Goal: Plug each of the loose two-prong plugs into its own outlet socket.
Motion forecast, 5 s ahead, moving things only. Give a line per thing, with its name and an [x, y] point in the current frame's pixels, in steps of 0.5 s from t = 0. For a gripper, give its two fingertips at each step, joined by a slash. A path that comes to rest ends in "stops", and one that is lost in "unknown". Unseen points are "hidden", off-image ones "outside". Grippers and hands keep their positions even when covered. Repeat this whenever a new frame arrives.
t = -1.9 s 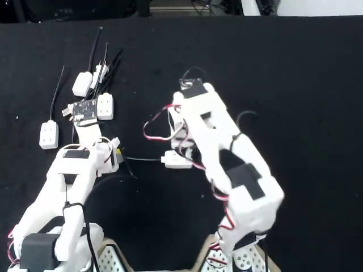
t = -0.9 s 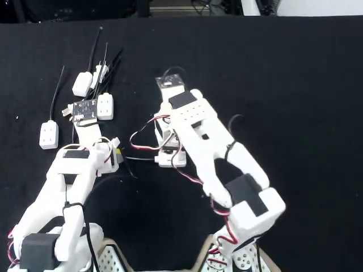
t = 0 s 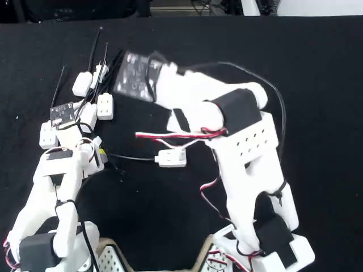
left gripper: [88, 158]/[95, 155] [79, 160]/[86, 157] [79, 160]/[86, 157] [76, 161]/[83, 158] [74, 161]/[81, 158] stops
right gripper: [179, 133]/[185, 118] [178, 160]/[181, 143] [174, 169]/[176, 150] [170, 168]/[174, 150] [167, 166]/[173, 150] [163, 165]/[171, 150] [174, 154]/[183, 140] [226, 127]/[238, 120] [288, 112]/[303, 114] [302, 114]/[317, 117] [302, 94]/[319, 97]

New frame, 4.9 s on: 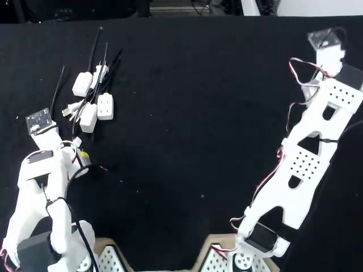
white outlet socket with black cord: [88, 117] [88, 117] [88, 117] [88, 117] [88, 117] [88, 117] [88, 122] [88, 127] [92, 139] [98, 154] [104, 170]
white outlet socket with black cord: [105, 107] [105, 107] [105, 107] [105, 107] [105, 107] [105, 107] [107, 109] [108, 112] stops
left gripper: [71, 162]/[78, 159] [71, 162]/[78, 159] [71, 162]/[78, 159] [73, 161]/[80, 158] [71, 151]/[78, 147] [57, 116]/[70, 114] [68, 117]/[79, 116] [78, 117]/[87, 118] [85, 126]/[93, 128] [89, 142]/[98, 143] [93, 157]/[102, 159]
right gripper: [303, 99]/[320, 102] [295, 74]/[311, 75] [281, 51]/[297, 50] [201, 123]/[214, 117] [173, 153]/[181, 149] [162, 159]/[168, 155] [162, 159]/[168, 155] [162, 159]/[168, 155] [164, 157]/[171, 153] [168, 154]/[175, 150] [172, 151]/[180, 147]

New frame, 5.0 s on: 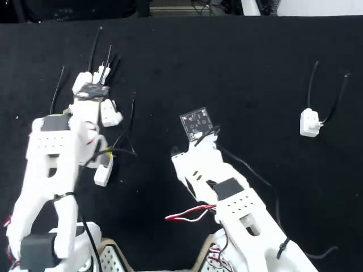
white outlet socket with black cord: [104, 170] [115, 173] [117, 175] [137, 178] [134, 179] [130, 182] [134, 184] [158, 176] [173, 165] [173, 165] [164, 177]
white outlet socket with black cord: [109, 113] [109, 113] [109, 113] [109, 113] [109, 113] [109, 113] [109, 113] [109, 113] [109, 113] [109, 113] [102, 114]
left gripper: [93, 157]/[102, 159] [91, 165]/[99, 167] [91, 154]/[100, 156] [116, 181]/[124, 184] [114, 160]/[122, 163] [110, 155]/[118, 157] [107, 165]/[114, 167] [128, 171]/[136, 174] [137, 155]/[145, 158] [124, 140]/[133, 141] [91, 151]/[105, 147]
right gripper: [172, 151]/[180, 147] [176, 150]/[184, 147] [185, 146]/[192, 144] [195, 142]/[202, 140] [195, 142]/[202, 140] [194, 143]/[201, 140] [202, 138]/[210, 137] [216, 131]/[224, 131] [215, 130]/[223, 130] [213, 129]/[221, 129] [199, 133]/[207, 131]

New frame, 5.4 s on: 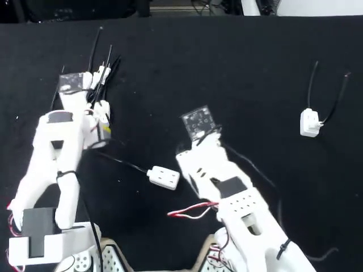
left gripper: [88, 139]/[99, 137] [74, 156]/[84, 153] [69, 140]/[78, 139] [67, 113]/[76, 115] [63, 101]/[71, 105] [57, 101]/[64, 105] [54, 103]/[61, 107] [69, 110]/[77, 114] [77, 111]/[86, 116] [76, 114]/[84, 118] [75, 116]/[82, 120]

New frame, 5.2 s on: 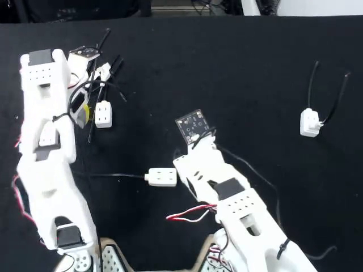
white outlet socket with black cord: [162, 177] [162, 177] [162, 177] [159, 173] [157, 179] [158, 190] [158, 190] [157, 191] [157, 192] [153, 182] [148, 170]
left gripper: [74, 117]/[81, 121] [112, 148]/[119, 152] [180, 167]/[185, 171] [155, 162]/[162, 167] [132, 163]/[143, 169] [114, 174]/[126, 179] [98, 180]/[106, 182] [80, 179]/[87, 178] [61, 178]/[68, 175] [57, 178]/[64, 174] [57, 178]/[64, 174]
right gripper: [174, 152]/[181, 149] [223, 129]/[232, 129] [260, 150]/[269, 151] [240, 153]/[249, 152] [222, 160]/[231, 158] [197, 182]/[205, 176] [172, 201]/[178, 192] [164, 199]/[170, 189] [156, 197]/[163, 186] [150, 187]/[157, 176] [146, 175]/[153, 164]

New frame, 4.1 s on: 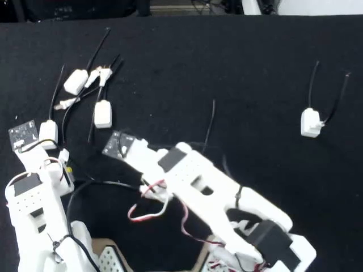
white outlet socket with black cord: [157, 193] [152, 180] [147, 167] [140, 165] [146, 163] stops
white two-prong plug with black cord: hidden hidden hidden hidden [188, 165] [188, 165] [188, 169] [191, 173] [199, 160] [203, 150] [210, 153]
right gripper: [154, 197]/[161, 186] [149, 185]/[157, 174] [145, 173]/[152, 162] [137, 170]/[145, 159] [164, 154]/[175, 147] [185, 163]/[199, 161] [183, 168]/[196, 164] [183, 170]/[195, 166] [191, 156]/[200, 151] [194, 148]/[202, 142] [202, 151]/[210, 145]

